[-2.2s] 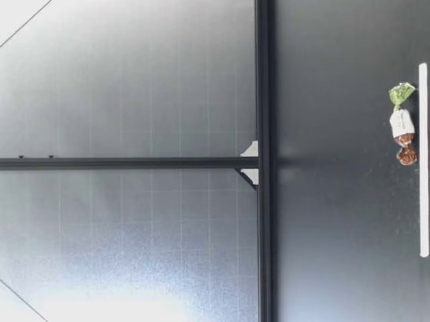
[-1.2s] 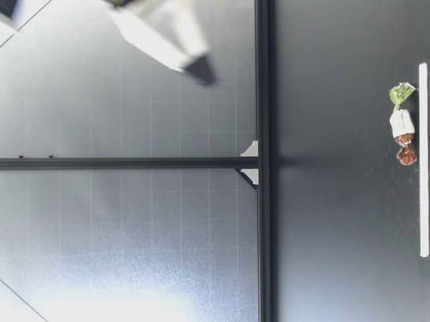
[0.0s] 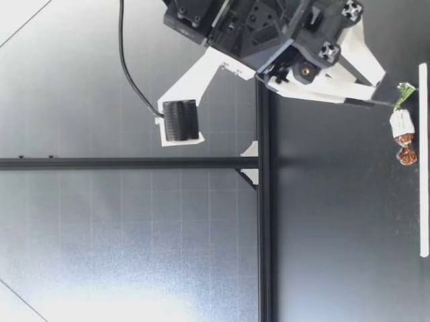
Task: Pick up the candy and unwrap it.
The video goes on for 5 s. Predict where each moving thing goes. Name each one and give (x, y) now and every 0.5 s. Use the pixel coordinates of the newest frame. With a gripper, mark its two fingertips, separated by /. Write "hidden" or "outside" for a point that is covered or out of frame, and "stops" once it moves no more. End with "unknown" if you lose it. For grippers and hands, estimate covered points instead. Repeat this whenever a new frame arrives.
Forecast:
candy in green, white and brown wrapper: (402, 123) (402, 123) (392, 117) (306, 129) (226, 153) (199, 166) (186, 176) (182, 181) (182, 176) (184, 182) (187, 178)
robot's left gripper: outside outside outside outside (185, 246)/(199, 264) (174, 212)/(189, 223) (172, 206)/(183, 213) (167, 209)/(167, 209) (175, 225)/(175, 225) (180, 209)/(180, 209) (181, 216)/(181, 216)
robot's right gripper: (385, 101)/(352, 102) (402, 100)/(367, 102) (393, 86)/(387, 86) (297, 103)/(296, 103) (217, 124)/(217, 125) (197, 141)/(196, 141) (187, 148)/(186, 148) (194, 150)/(193, 150) (196, 125)/(196, 125) (182, 148)/(182, 148) (182, 152)/(180, 151)

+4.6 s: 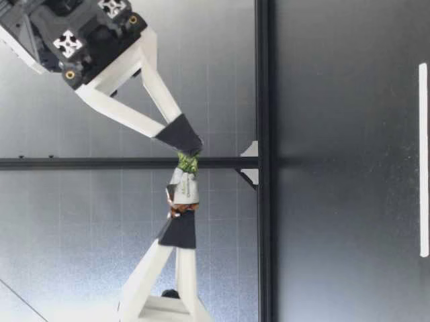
candy in green, white and brown wrapper: (185, 184) (187, 177) (188, 178) (188, 179) (189, 181) (191, 182) (202, 183) (212, 184) (205, 180) (211, 169) (219, 164)
robot's left gripper: (180, 209)/(180, 209) (184, 217)/(184, 217) (185, 219)/(185, 219) (168, 217)/(168, 217) (169, 217)/(169, 217) (192, 220)/(193, 221) (214, 212)/(210, 213) (214, 191)/(211, 186) (244, 200)/(245, 188) (228, 201)/(232, 194) (213, 203)/(214, 202)
robot's right gripper: (183, 148)/(183, 147) (184, 153)/(180, 152) (147, 162)/(152, 157) (161, 179)/(170, 169) (170, 177)/(171, 176) (170, 177)/(170, 177) (187, 182)/(187, 182) (189, 185)/(189, 185) (168, 178)/(168, 178) (184, 164)/(184, 164) (193, 161)/(191, 157)

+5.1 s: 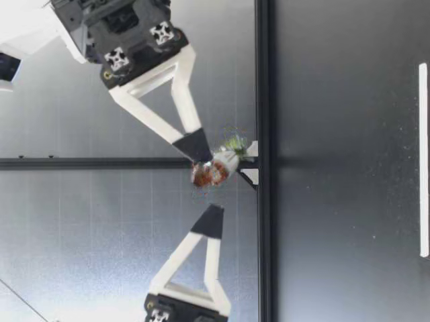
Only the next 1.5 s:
candy in green, white and brown wrapper: (220, 164) (228, 148) (255, 139) (235, 145)
robot's left gripper: (211, 207)/(211, 206) (204, 210)/(205, 210) stops
robot's right gripper: (197, 160)/(192, 154) (205, 143)/(200, 138) (252, 120)/(240, 118) (209, 148)/(202, 143)

